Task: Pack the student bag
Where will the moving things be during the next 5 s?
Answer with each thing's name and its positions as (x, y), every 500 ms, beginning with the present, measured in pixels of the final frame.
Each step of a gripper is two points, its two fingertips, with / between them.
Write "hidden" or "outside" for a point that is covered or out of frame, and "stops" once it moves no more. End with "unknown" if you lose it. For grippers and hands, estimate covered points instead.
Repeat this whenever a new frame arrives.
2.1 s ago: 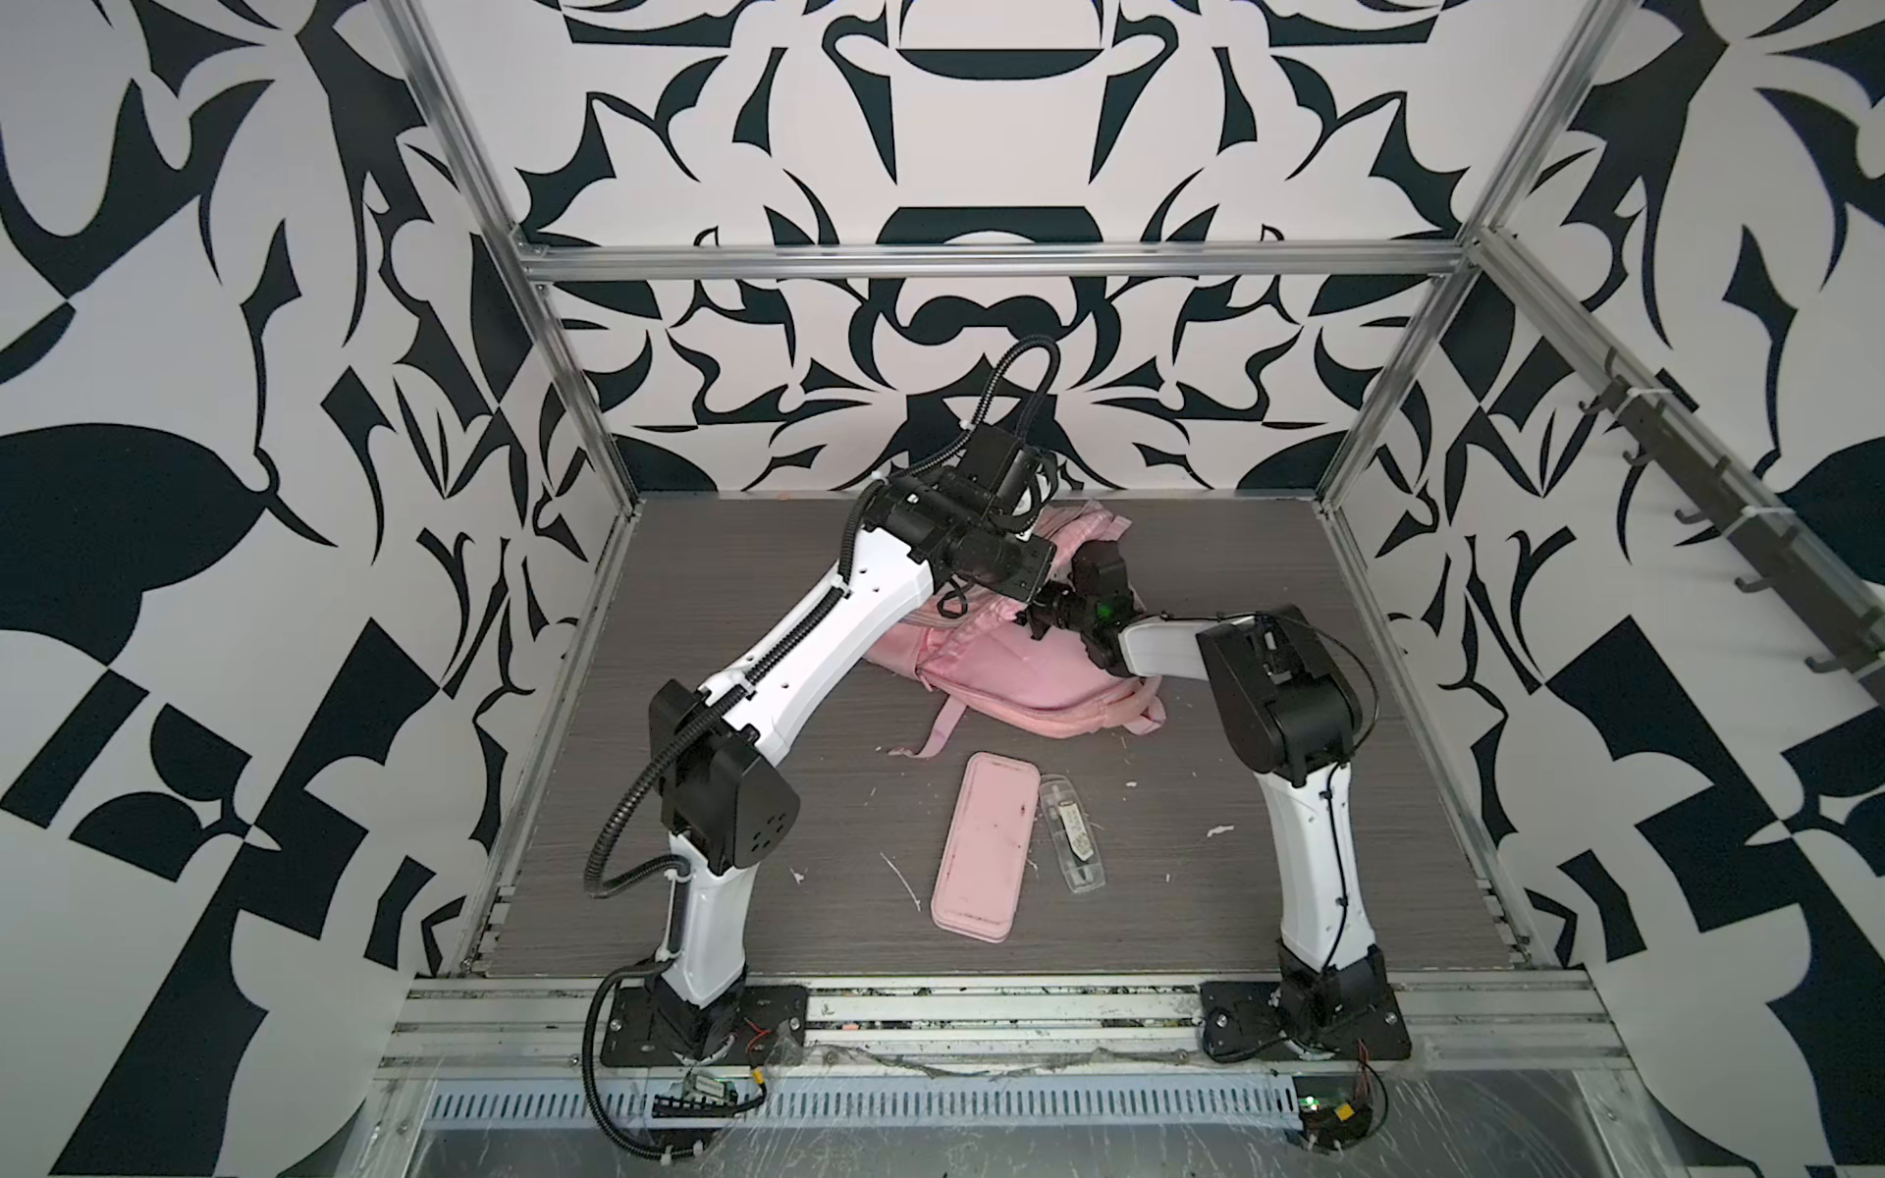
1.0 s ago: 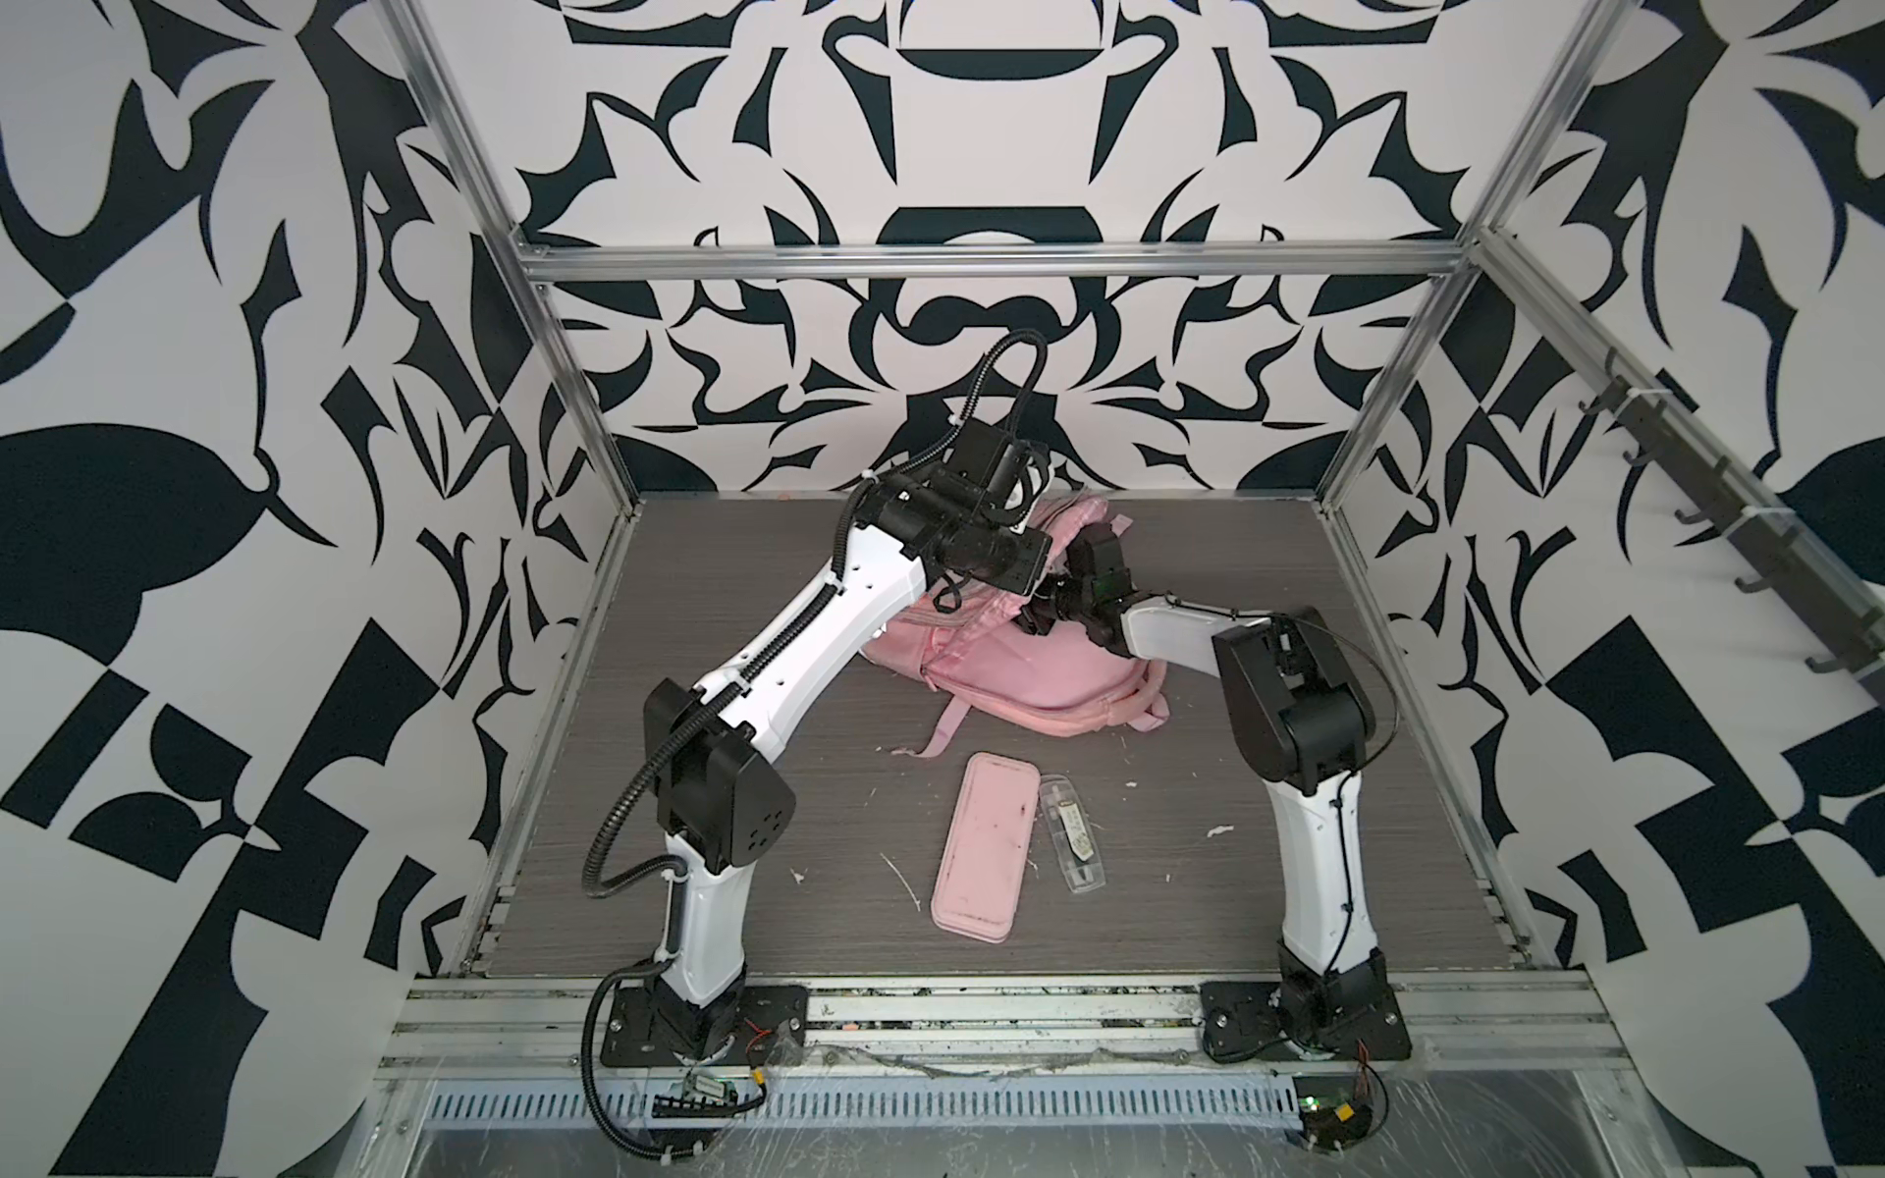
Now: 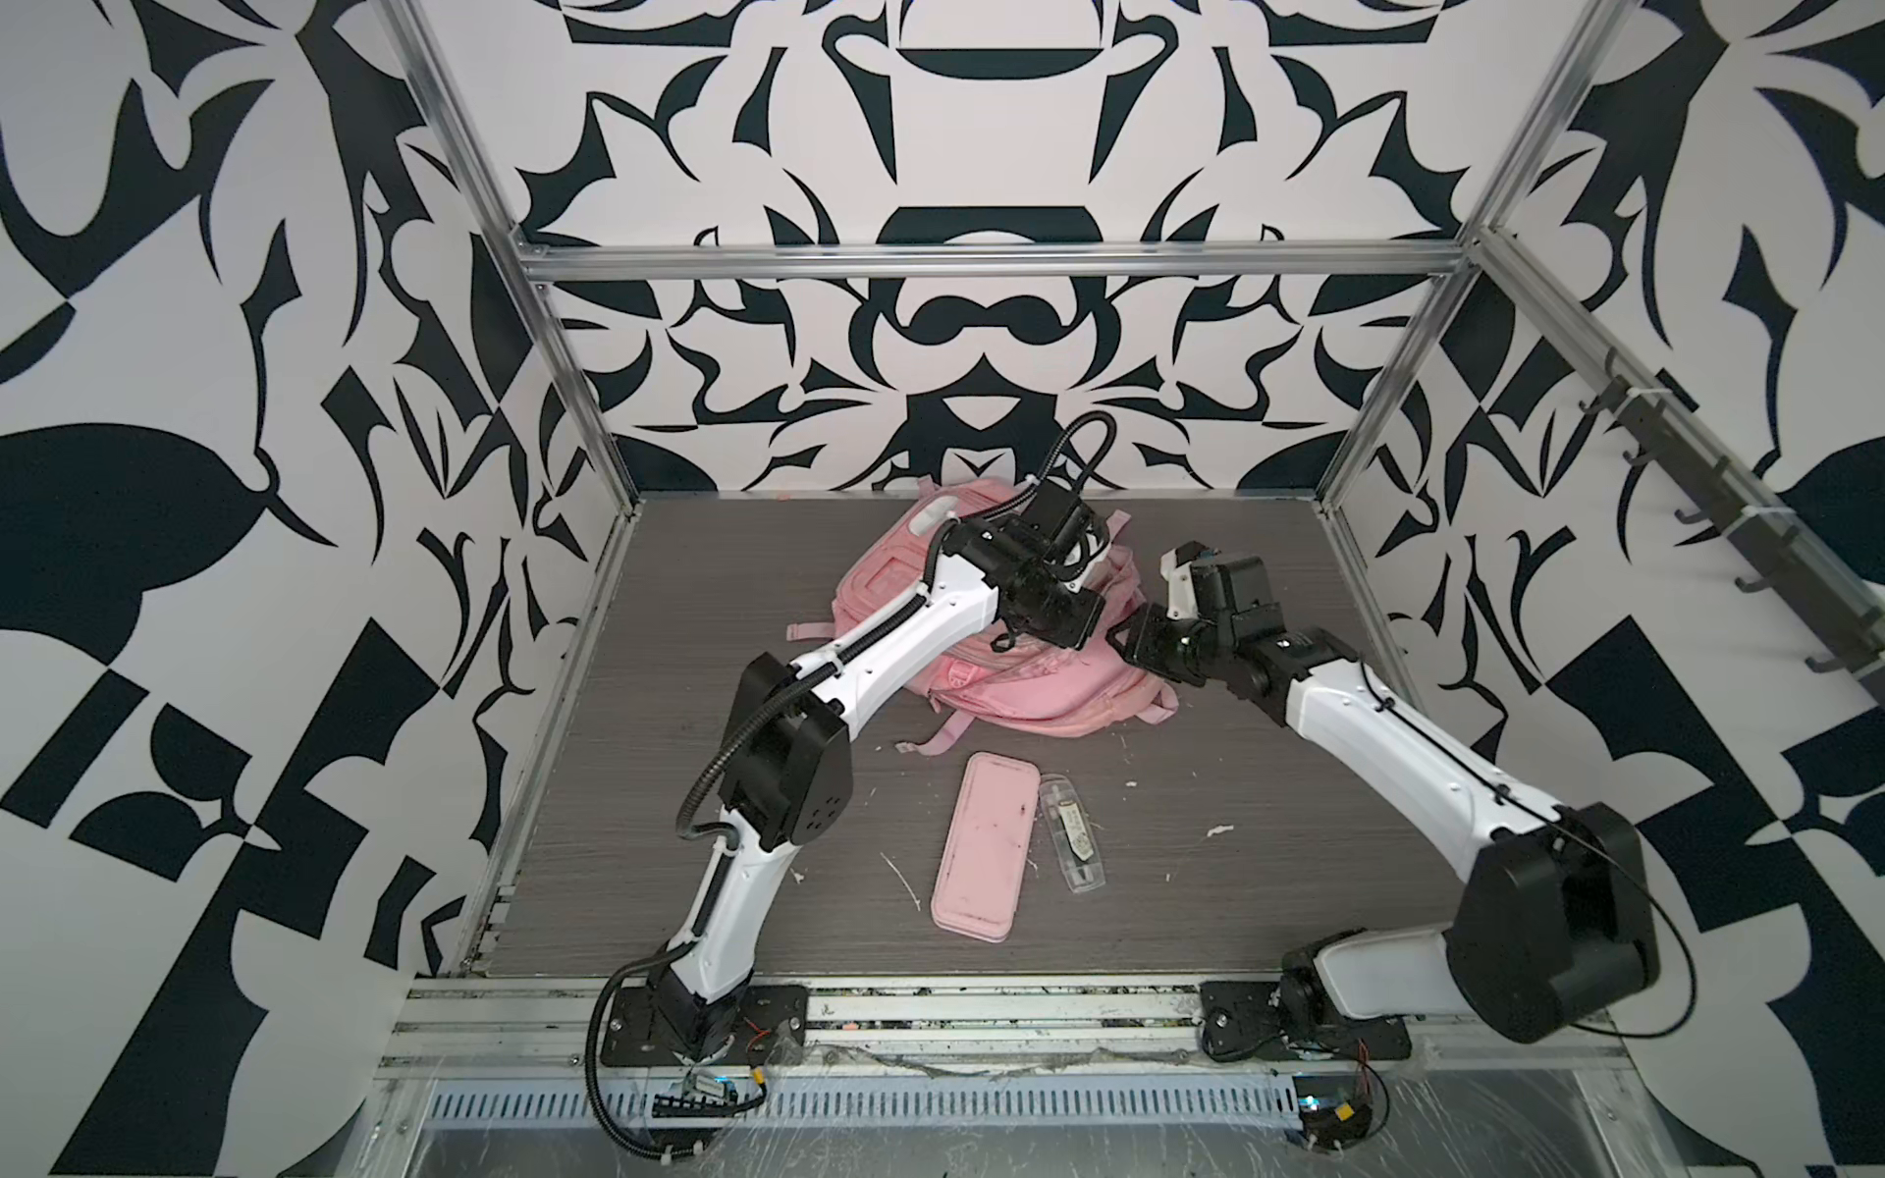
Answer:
robot's left gripper: (1083, 631)/(1083, 631) (1084, 660)/(1111, 670) (943, 633)/(976, 630) (887, 691)/(915, 675) (893, 693)/(919, 676) (894, 696)/(919, 680) (896, 704)/(918, 690) stops
robot's right gripper: (1108, 635)/(1126, 643) (1135, 675)/(1153, 679) (1041, 691)/(1061, 689) (958, 720)/(973, 715) (937, 726)/(957, 719) (935, 724)/(955, 715) (941, 719)/(960, 709) (943, 720)/(960, 711) (949, 719)/(960, 713) (951, 717)/(954, 715) (942, 712)/(944, 710)

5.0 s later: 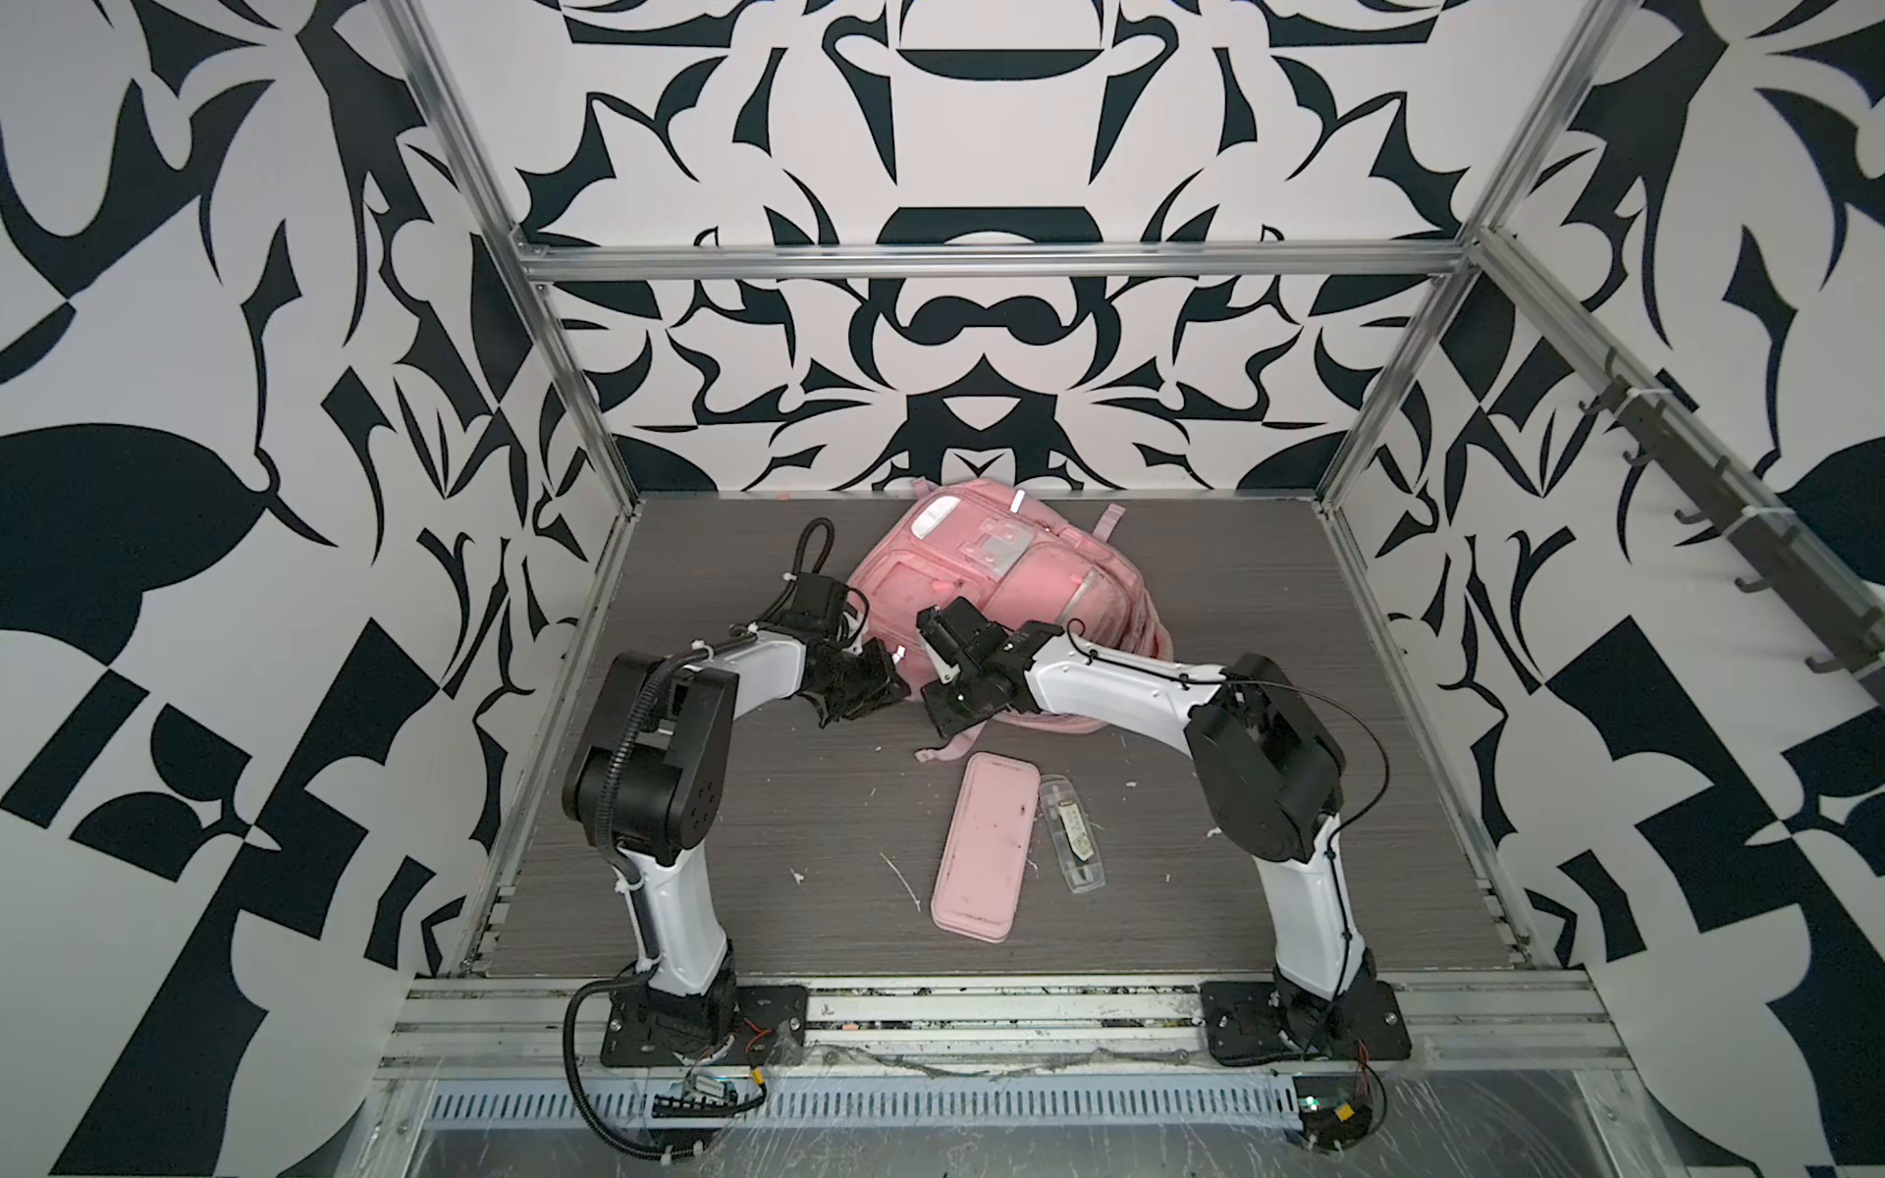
pink backpack: (1004, 604) (993, 606) (983, 604) (985, 597) (982, 602) (979, 608) (981, 610) (972, 610) (963, 613) (986, 602) (999, 603)
robot's left gripper: (898, 697)/(906, 691) (884, 687)/(884, 687) (865, 679)/(866, 678) (868, 649)/(869, 648) (857, 641)/(877, 623) (899, 694)/(920, 678) (910, 698)/(920, 690) (901, 685)/(902, 684) (881, 679)/(882, 678) (890, 653)/(891, 652) (869, 653)/(890, 633)
robot's right gripper: (942, 712)/(944, 710) (949, 720)/(951, 719) (1004, 738)/(1007, 737) (1032, 737)/(1035, 736) (976, 731)/(979, 730) (953, 732)/(955, 731) (948, 731)/(951, 730) (952, 736)/(955, 735) (1019, 727)/(1022, 726) (1011, 723)/(1013, 722) (962, 721)/(964, 720)

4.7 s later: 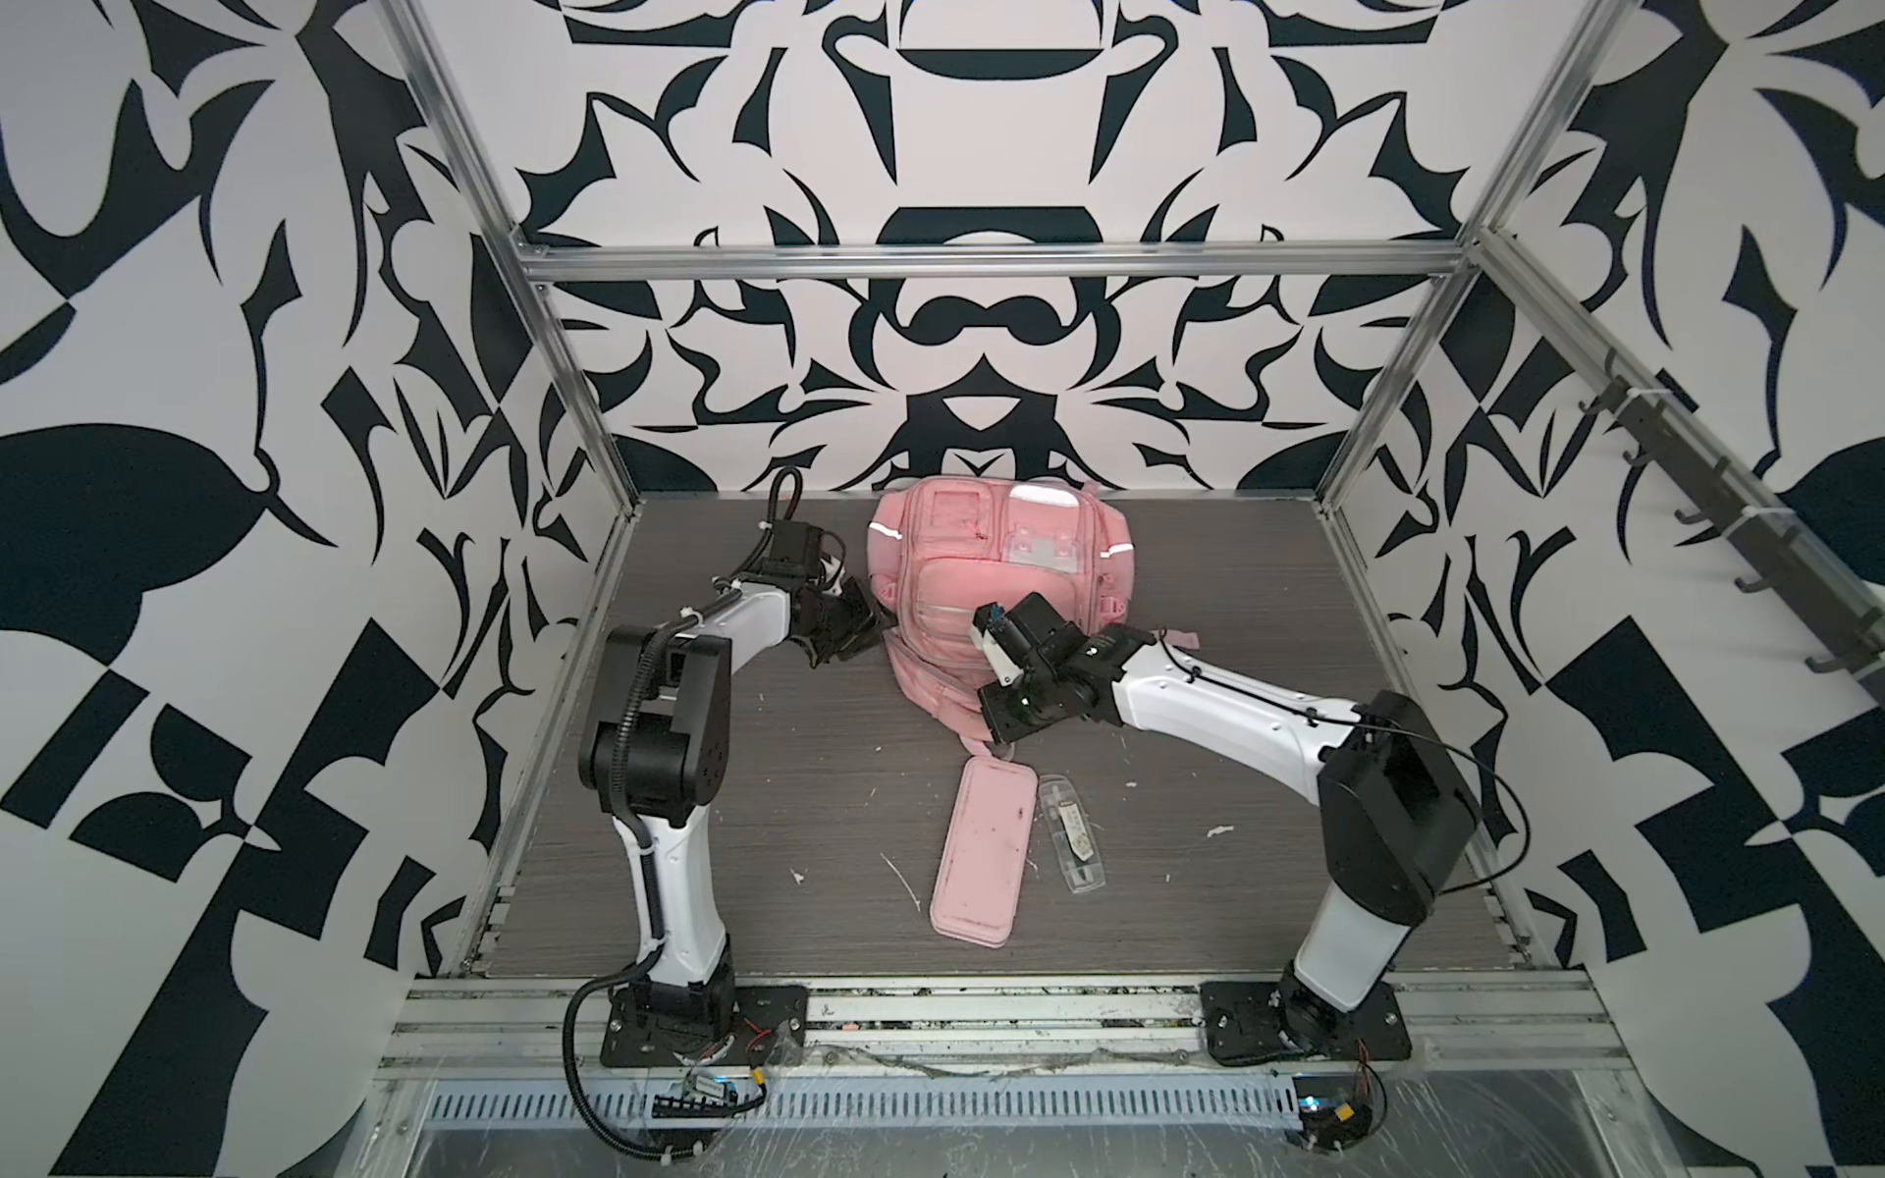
robot's left gripper: (881, 638)/(898, 622) (872, 671)/(893, 651) (902, 683)/(922, 668) (898, 686)/(919, 671) (897, 697)/(919, 681) (904, 699)/(918, 689) (906, 698)/(907, 697) (880, 688)/(882, 687) (868, 680)/(870, 678) stops
robot's right gripper: (990, 718)/(993, 717) (949, 718)/(951, 717) (934, 719)/(937, 718) (931, 714)/(934, 713) (927, 714)/(930, 713) (928, 716)/(930, 715) (937, 730)/(939, 729) (1025, 722)/(1028, 721) (1060, 711)/(1063, 710) (1097, 689)/(1100, 689) (1098, 663)/(1101, 663)

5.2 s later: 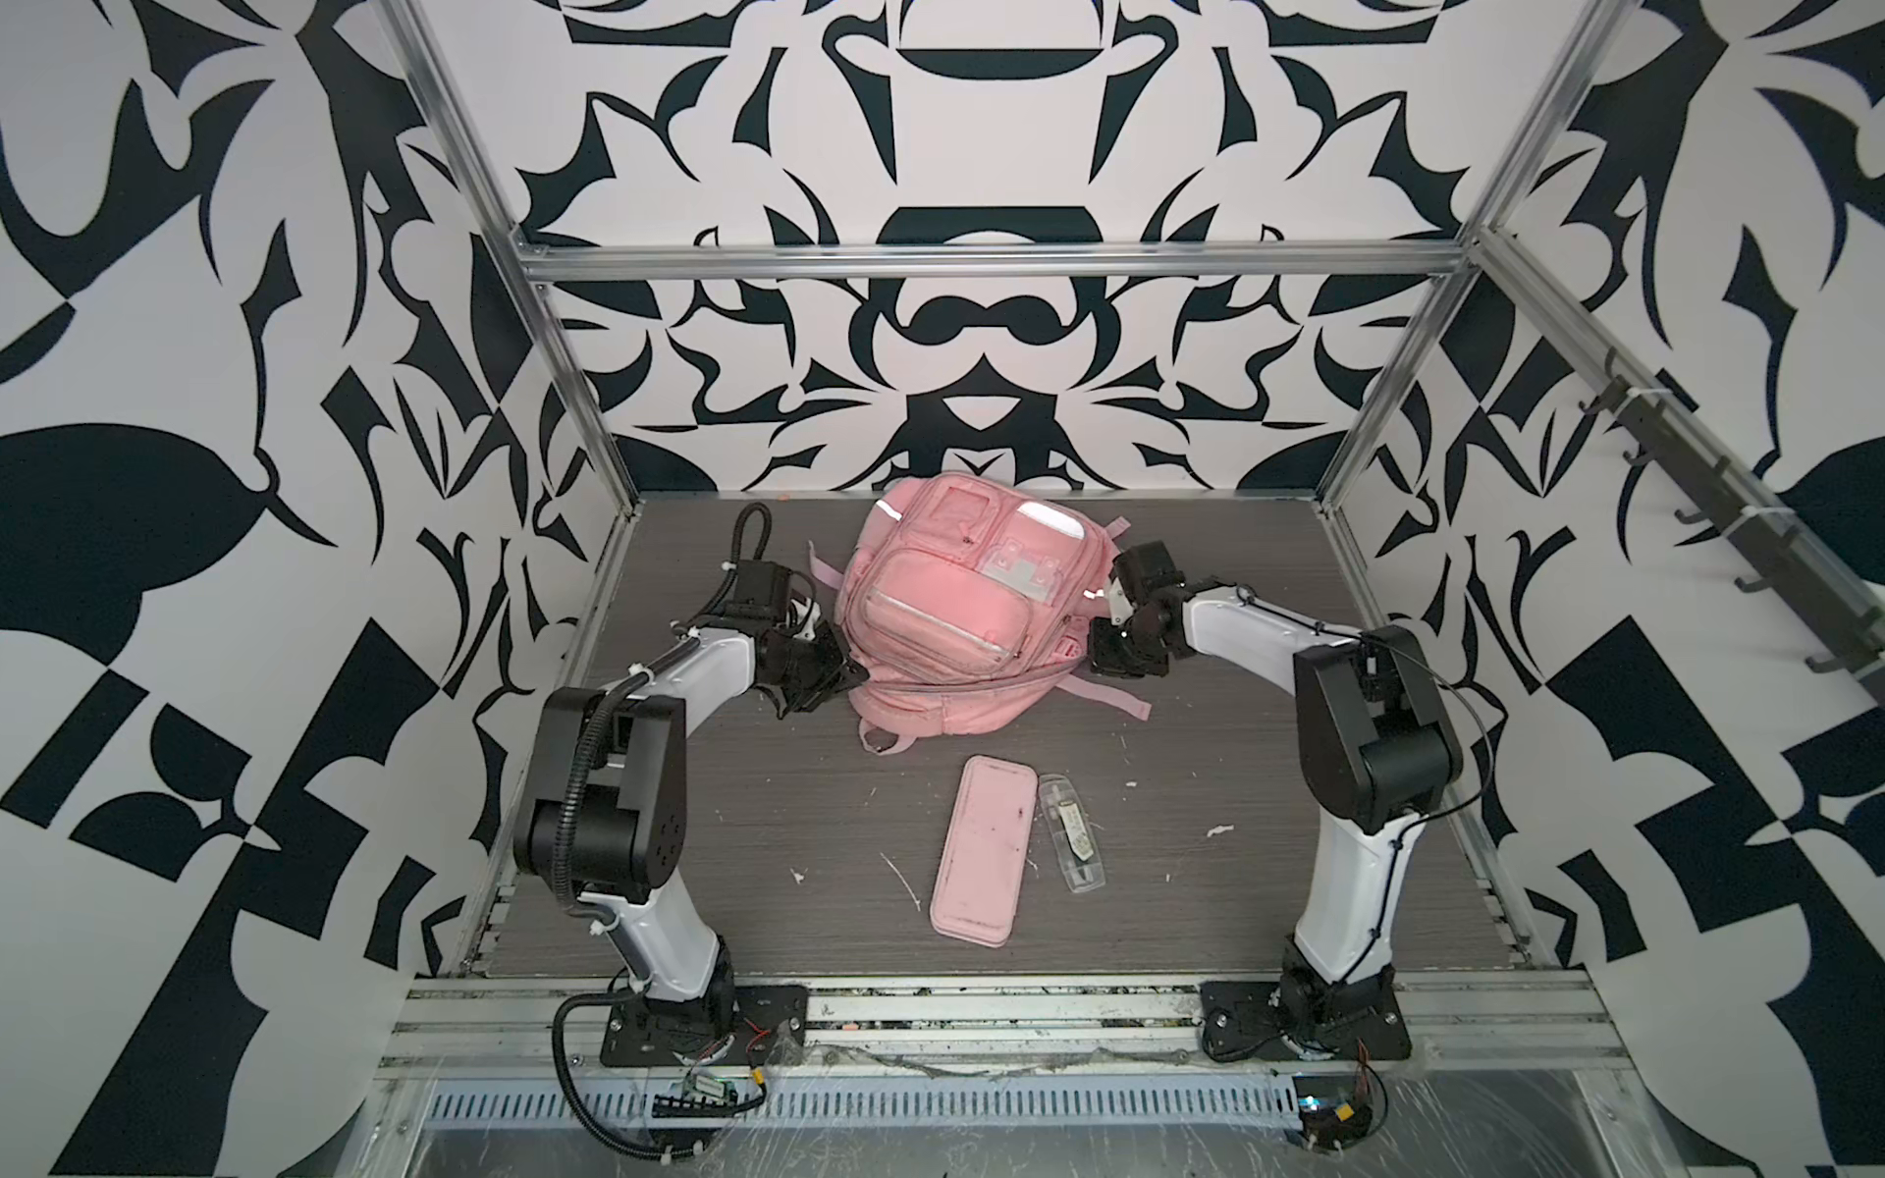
robot's left gripper: (863, 677)/(864, 676) (854, 676)/(856, 674) (846, 676)/(848, 674) (836, 661)/(837, 660) (832, 650)/(836, 646) (825, 638)/(842, 624) (853, 630)/(876, 614) (873, 668)/(894, 653) stops
robot's right gripper: (1097, 664)/(1103, 665) (1109, 647)/(1131, 651) (1075, 623)/(1101, 628) (1035, 637)/(1060, 641) (1030, 678)/(1054, 680) (1025, 684)/(1054, 683) (1038, 683)/(1065, 679) stops

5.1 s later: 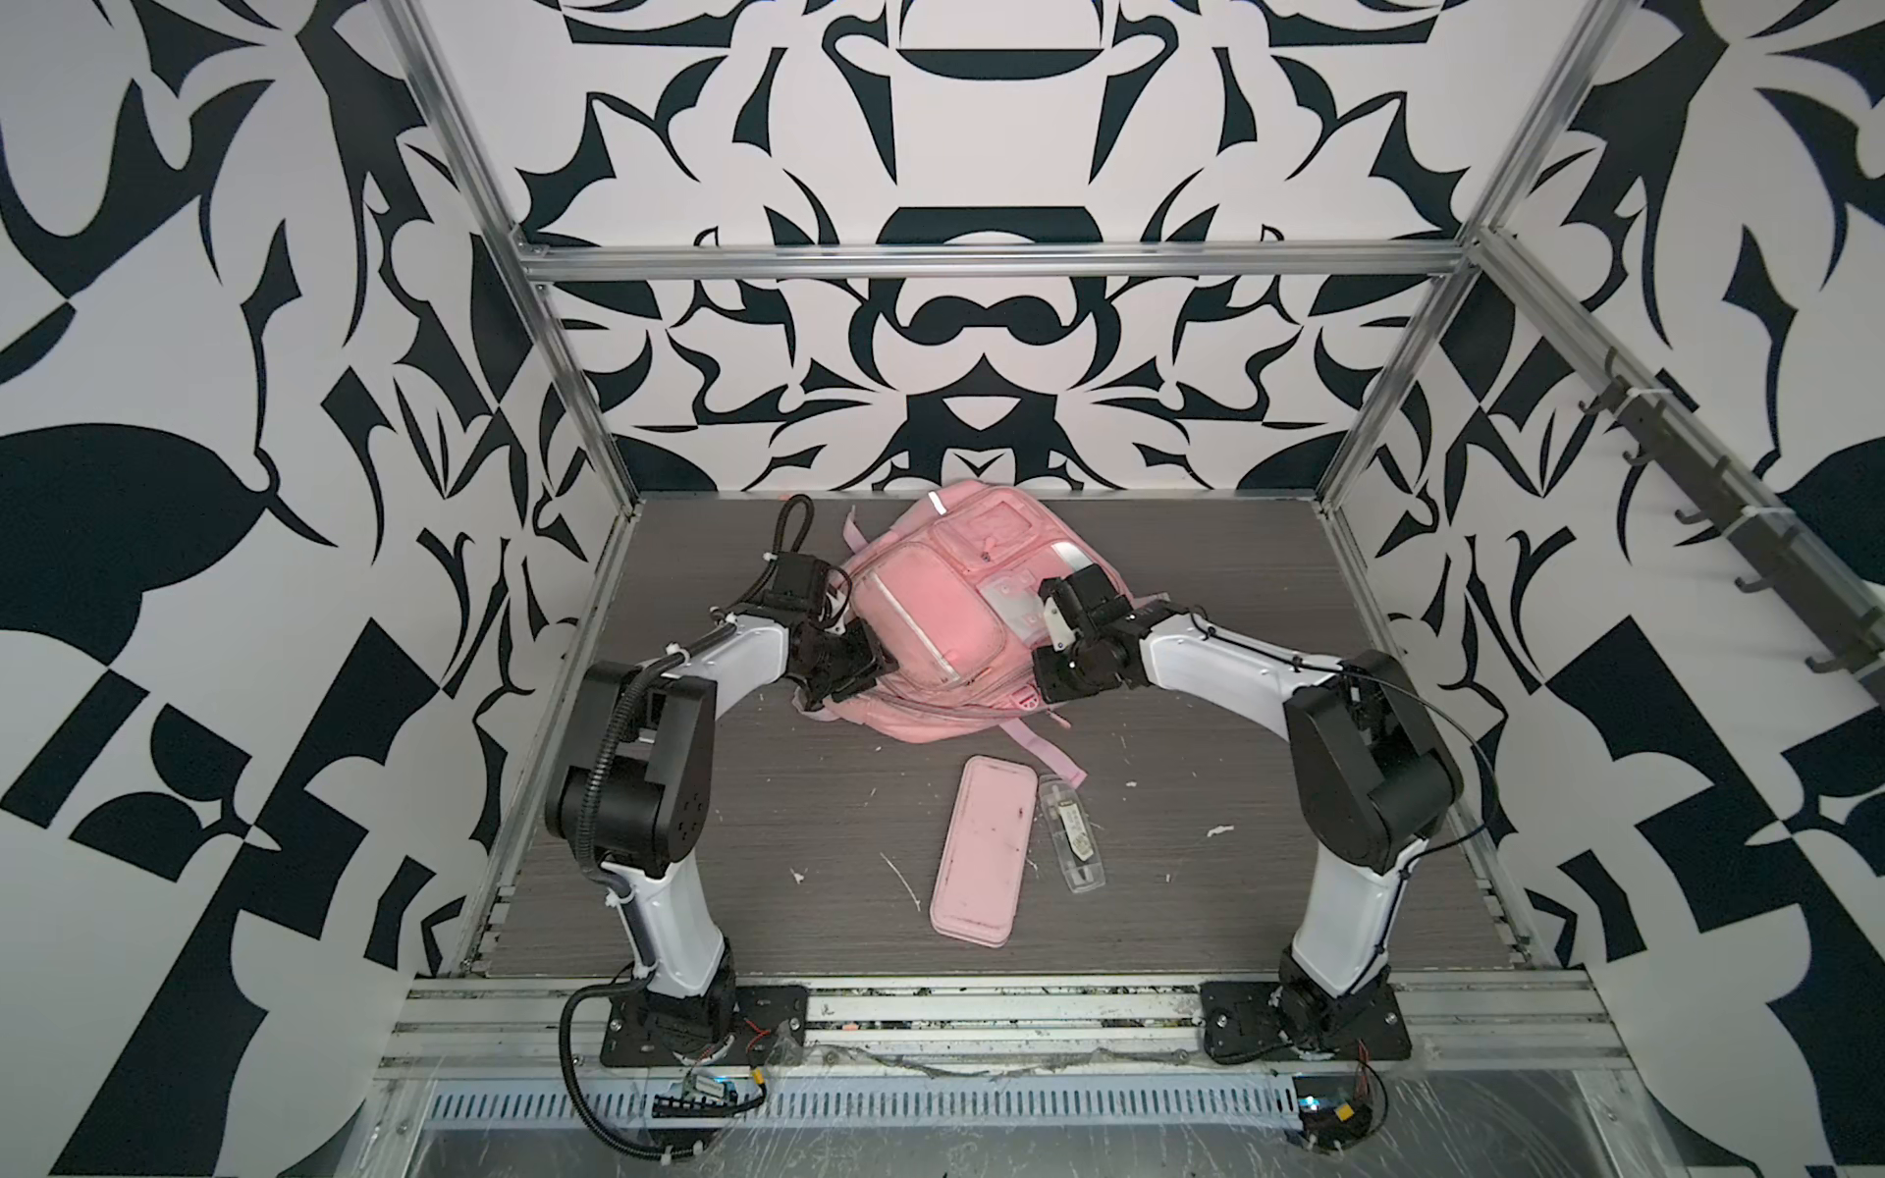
robot's right gripper: (1044, 682)/(1052, 681) (1041, 685)/(1052, 683) (1037, 689)/(1046, 688) (1041, 691)/(1043, 690) (1046, 690)/(1048, 690) (1008, 713)/(1009, 713) (991, 723)/(994, 722) (983, 725)/(990, 722) (994, 719)/(996, 718) (971, 722)/(973, 721) (954, 731)/(957, 730)

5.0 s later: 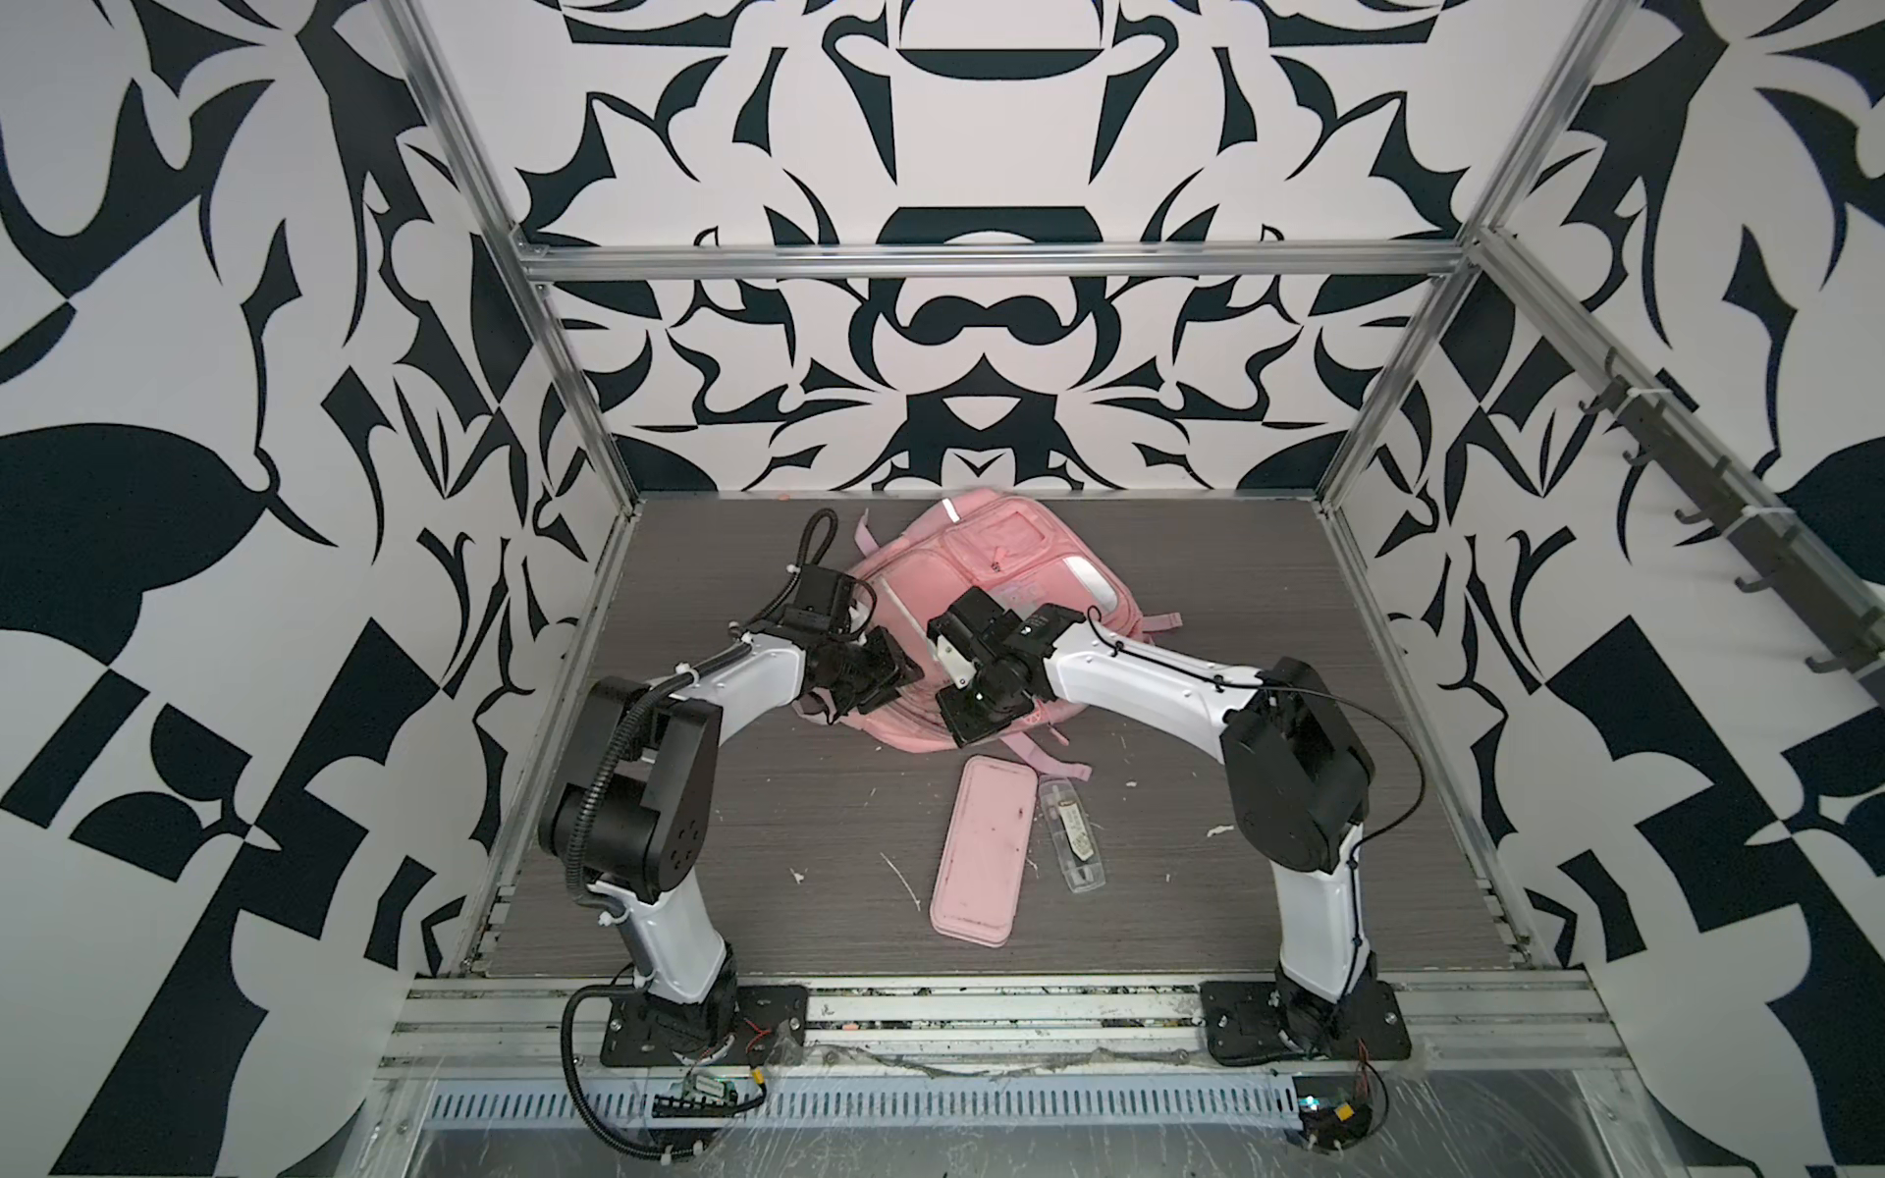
pink backpack: (984, 618) (987, 618) (1001, 614) (1014, 611) (1019, 610) (1023, 610) (1031, 610) (1044, 611) (1054, 613) (1050, 615) (1031, 624)
robot's left gripper: (906, 691)/(924, 676) (910, 686)/(932, 671) (869, 649)/(892, 635) (872, 665)/(893, 651) (891, 661)/(891, 661) (894, 662)/(894, 662) (893, 672)/(913, 657) (892, 627)/(915, 612) (920, 615)/(942, 600) (931, 630)/(935, 626) (909, 658)/(910, 657)
robot's right gripper: (954, 731)/(957, 730) (944, 729)/(947, 729) (989, 713)/(991, 712) (1031, 694)/(1033, 694) (1009, 706)/(1011, 706) (955, 688)/(957, 687) (971, 678)/(973, 677) (1031, 681)/(1034, 681) (1042, 679)/(1044, 679) (1043, 681)/(1046, 681) (1030, 693)/(1032, 693)

